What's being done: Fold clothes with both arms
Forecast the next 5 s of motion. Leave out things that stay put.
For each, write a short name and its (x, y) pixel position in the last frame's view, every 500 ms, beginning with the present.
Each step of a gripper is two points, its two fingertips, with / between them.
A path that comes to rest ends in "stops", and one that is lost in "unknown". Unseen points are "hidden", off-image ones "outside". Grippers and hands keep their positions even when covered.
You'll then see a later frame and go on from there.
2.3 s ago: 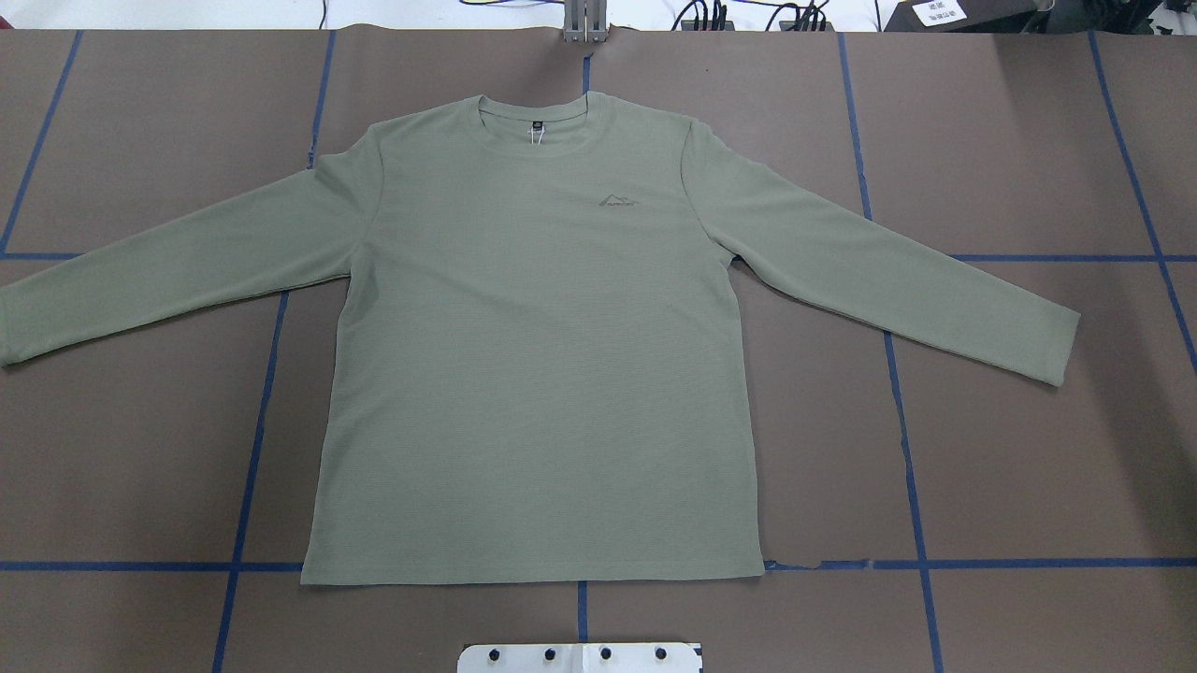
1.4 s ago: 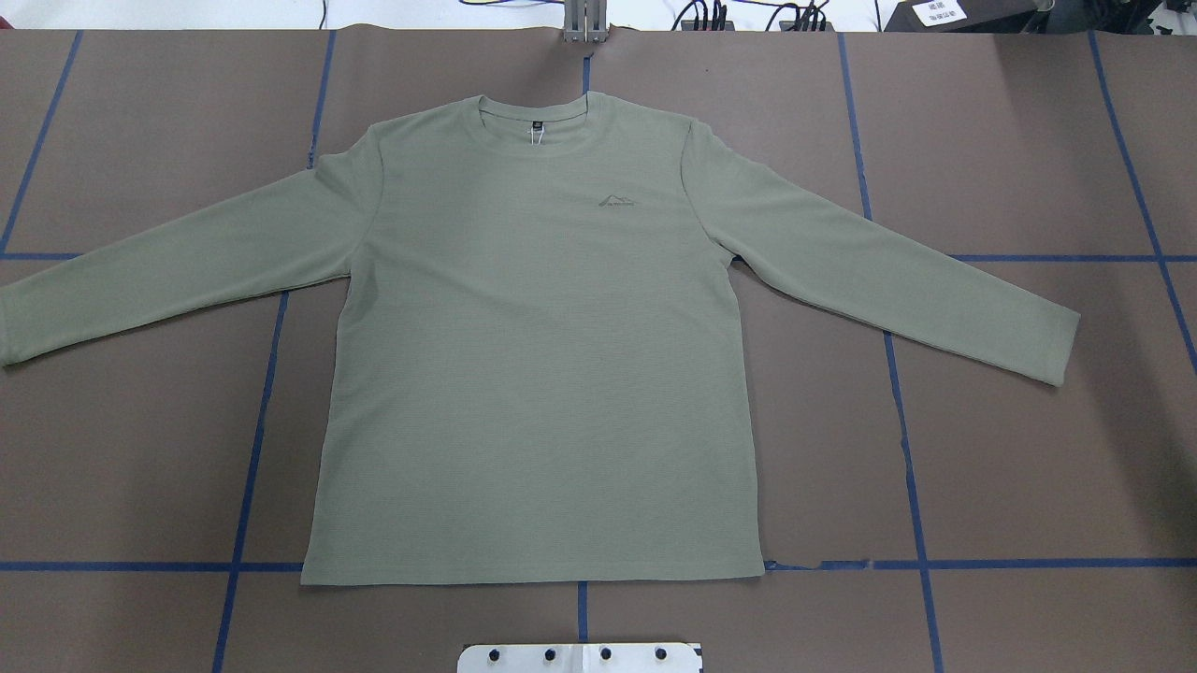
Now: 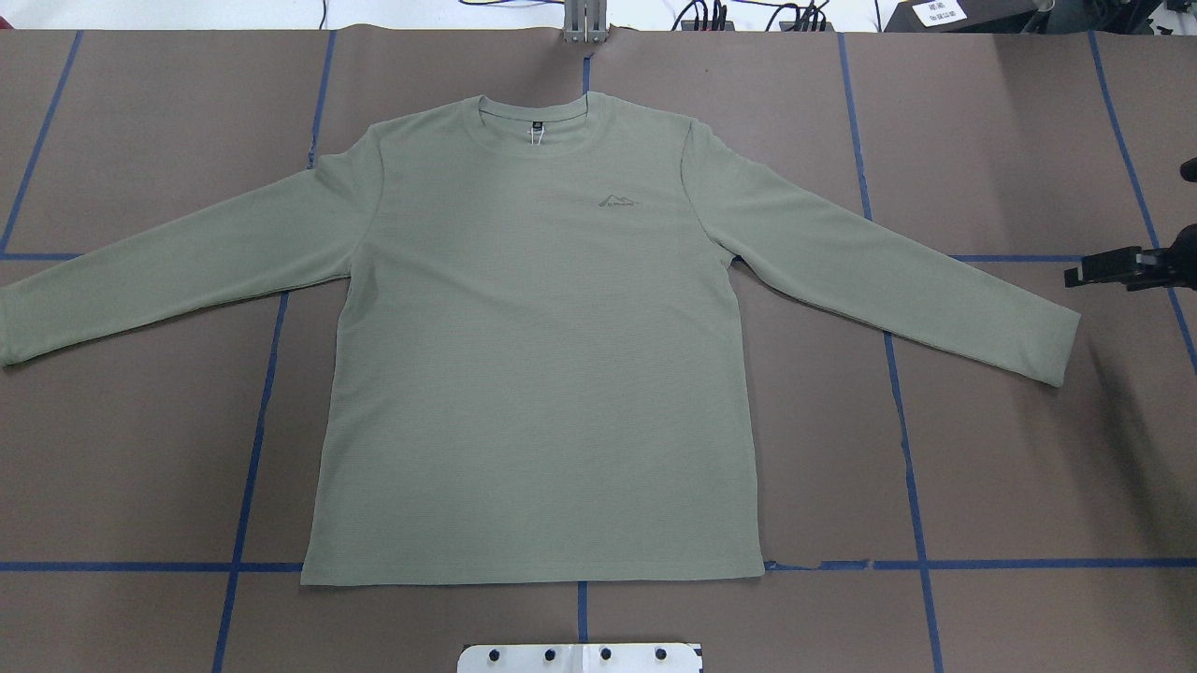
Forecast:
green long-sleeve shirt: (537, 336) (537, 336) (537, 336) (537, 336) (537, 336) (537, 336) (536, 336) (532, 335) (522, 335) (513, 337) (504, 338)
robot's right gripper: (1069, 280)/(1126, 283) (1023, 293)/(1074, 295) (1031, 302)/(1082, 305) (1035, 307)/(1084, 310) (1037, 308)/(1079, 311) (1050, 309)/(1052, 309) (1034, 288)/(1037, 288) (986, 217)/(990, 217) (814, 153)/(818, 153) (604, 110)/(608, 110) (490, 161)/(493, 161)

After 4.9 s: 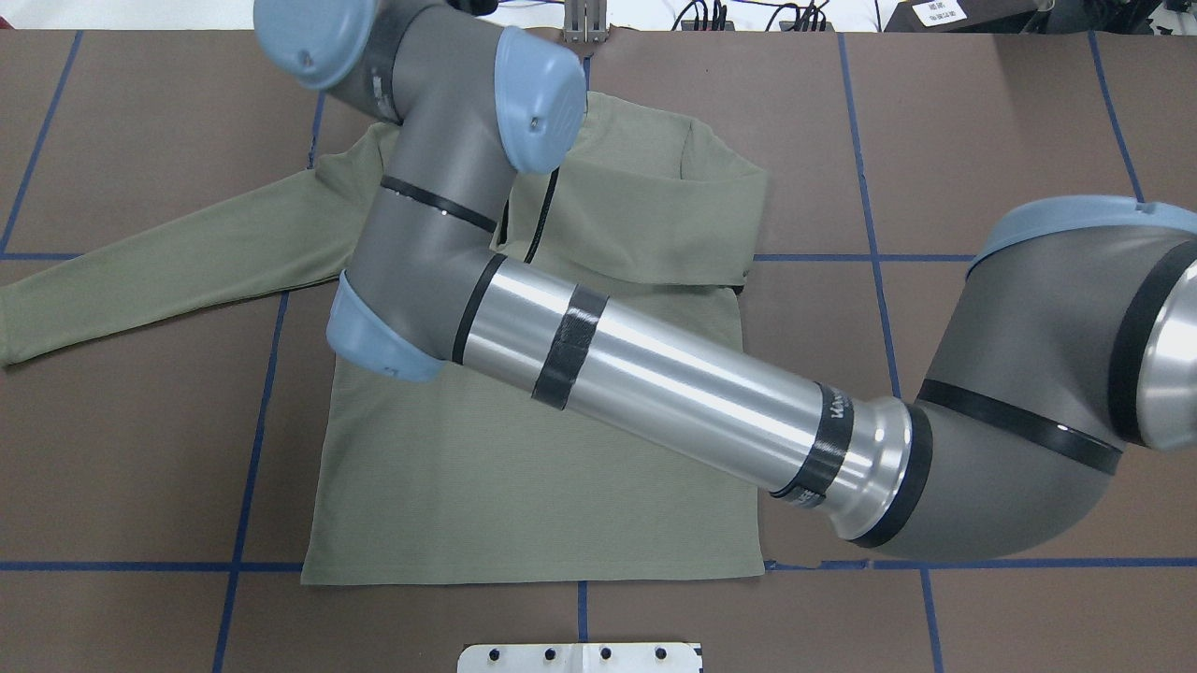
robot's left gripper: outside outside outside outside outside outside outside outside/(1, 290) outside/(5, 296) outside/(9, 303) outside/(7, 307)
robot's right gripper: (508, 149)/(511, 149) (457, 167)/(460, 167) (416, 153)/(452, 153) (413, 120)/(489, 121) (564, 69)/(638, 67) (748, 40)/(820, 33) (799, 49)/(870, 41) (806, 55)/(878, 46) stops

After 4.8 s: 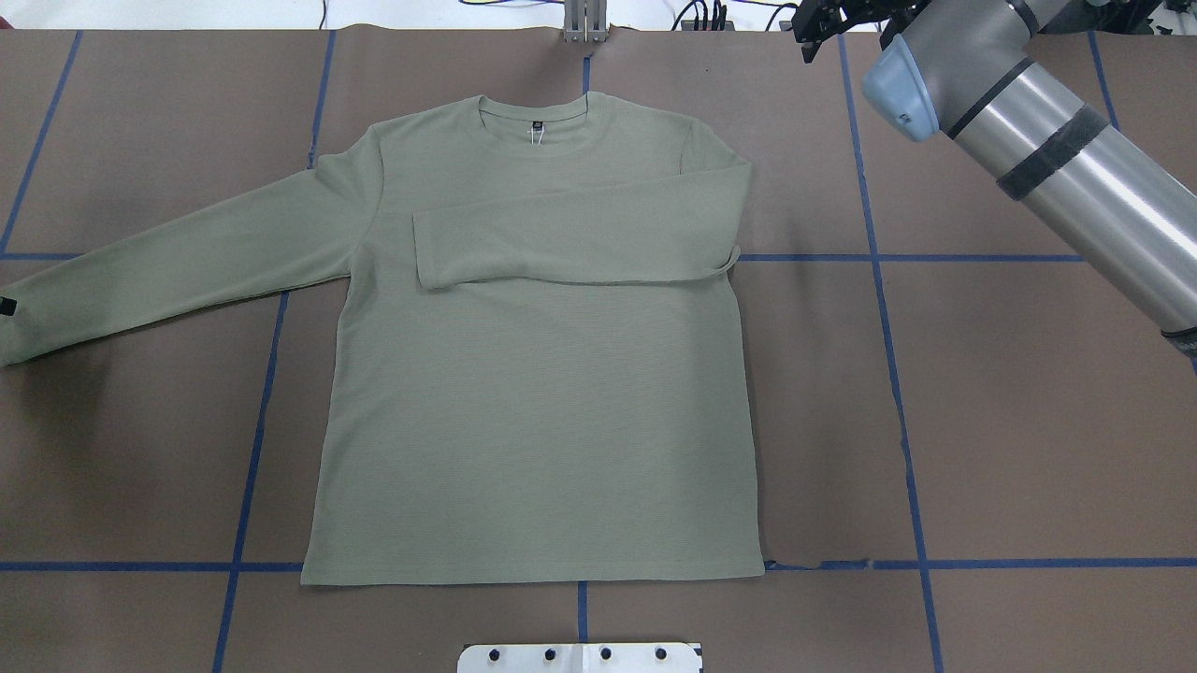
green long-sleeve shirt: (501, 340) (501, 340) (501, 340) (503, 338) (518, 340) (533, 343) stops
robot's left gripper: outside/(8, 306) outside/(2, 306) (4, 295)/(6, 295) (46, 241)/(48, 241) (175, 154)/(178, 154) (424, 119)/(427, 119) (612, 182)/(615, 181) (673, 248)/(679, 246) (650, 250)/(712, 233) (546, 266)/(615, 256) (400, 330)/(469, 325)
robot's right gripper: (807, 58)/(878, 49) (806, 57)/(877, 49) (804, 55)/(876, 47) (806, 55)/(877, 47) (808, 57)/(879, 48) (812, 60)/(884, 52) (815, 62)/(885, 54) (814, 66)/(885, 58) (808, 74)/(879, 66) (786, 161)/(857, 162) (748, 333)/(824, 348)

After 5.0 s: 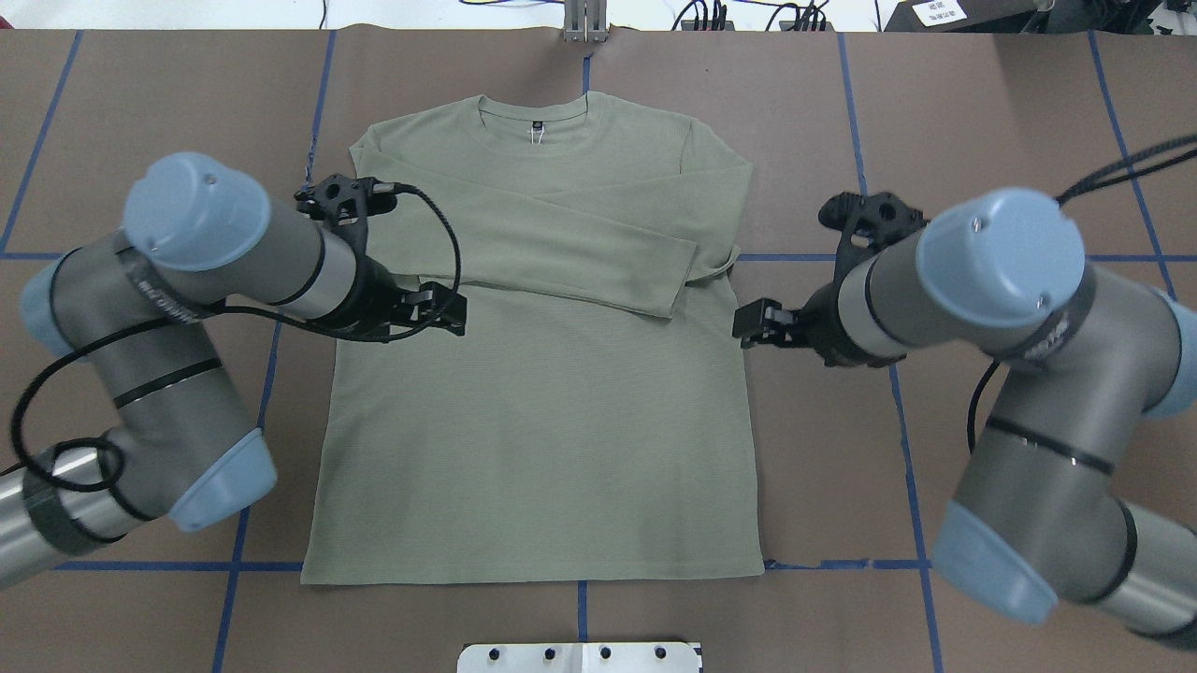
robot's left gripper: (395, 333)/(464, 328) (320, 440)/(385, 433) (304, 529)/(366, 518) (305, 563)/(355, 550) (295, 584)/(344, 572) (297, 590)/(342, 580) (310, 582)/(346, 573) (328, 573)/(335, 571) (343, 574)/(345, 574) (360, 577)/(361, 576) (362, 577)/(363, 576)
robot's right gripper: (746, 341)/(822, 357) (724, 482)/(800, 501) (746, 509)/(818, 529) (746, 509)/(818, 529) (746, 509)/(818, 529) (746, 508)/(818, 528) (745, 506)/(818, 526) (746, 506)/(818, 526) (772, 524)/(841, 561) (755, 548)/(814, 593) (714, 554)/(771, 596)

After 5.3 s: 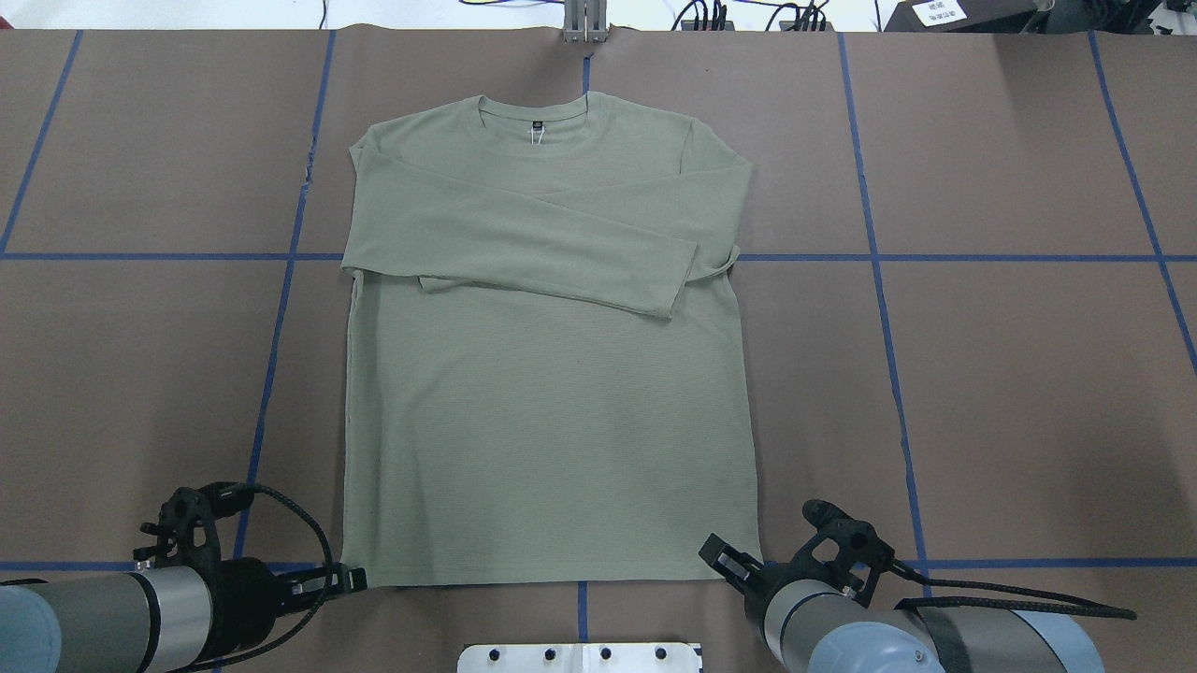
green long-sleeve shirt: (548, 344) (548, 344) (548, 344) (548, 353) (550, 386) (552, 416) (558, 398) (559, 332) (557, 318) (556, 310) (554, 302)
robot's left gripper: (362, 577)/(363, 576) (363, 577)/(364, 577) (363, 577)/(364, 576) (364, 577)/(365, 576) (364, 583)/(365, 583) (304, 622)/(306, 622) (349, 529)/(351, 528) (357, 373)/(359, 372) (351, 248)/(352, 248) (359, 204)/(361, 204) (363, 200)/(364, 200)
robot's right gripper: (716, 551)/(769, 590) (720, 545)/(773, 581) (724, 544)/(762, 571) (730, 543)/(753, 559) (757, 550)/(760, 552) (812, 576)/(815, 579) (801, 490)/(806, 492) (761, 341)/(764, 342) (735, 260)/(739, 261) (701, 210)/(704, 211) (721, 174)/(724, 175)

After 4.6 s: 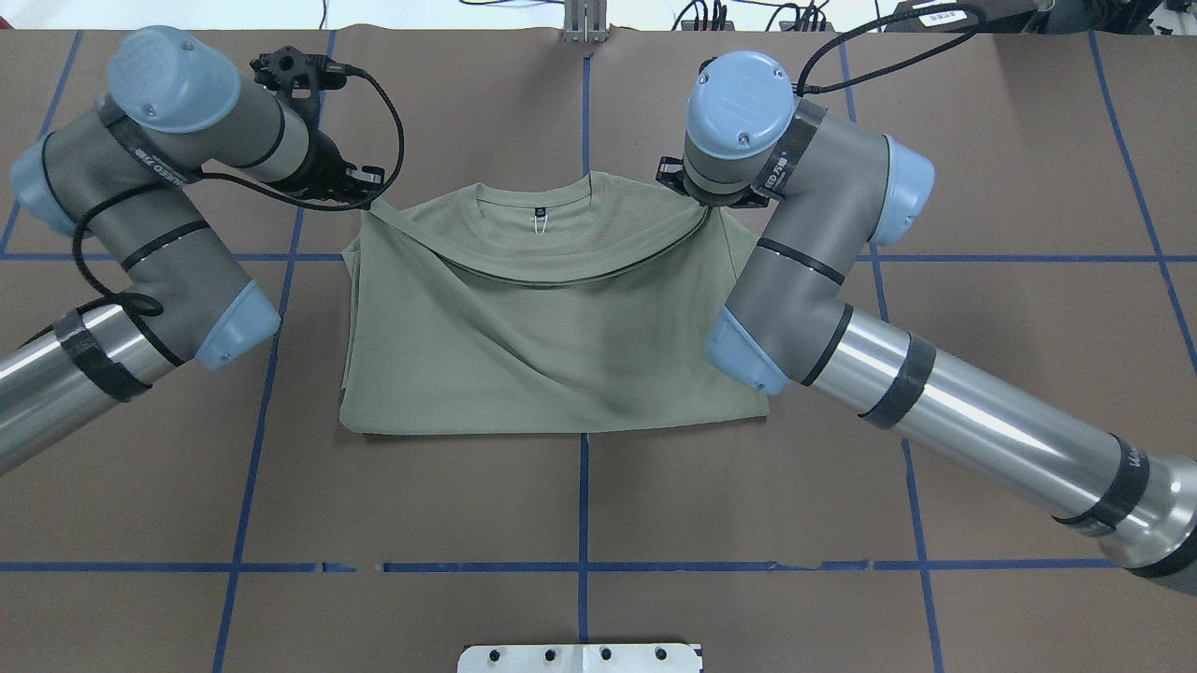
green long-sleeve shirt: (556, 308) (554, 300) (554, 299) (554, 301) (554, 301) (554, 301) (553, 301) (540, 299) (527, 298) (486, 282) (444, 251)
robot's left gripper: (364, 202)/(366, 202) (362, 200)/(363, 200) (361, 199)/(362, 200) (348, 198)/(386, 202) (312, 253)/(373, 259) (323, 368)/(383, 370) (329, 385)/(385, 386) (362, 385)/(368, 385) (344, 372)/(347, 372) (261, 239)/(264, 240) (272, 134)/(274, 134)
robot's right gripper: (704, 200)/(707, 201) (726, 170)/(729, 171) (735, 173)/(737, 174) (719, 165)/(762, 172) (718, 151)/(783, 158) stops

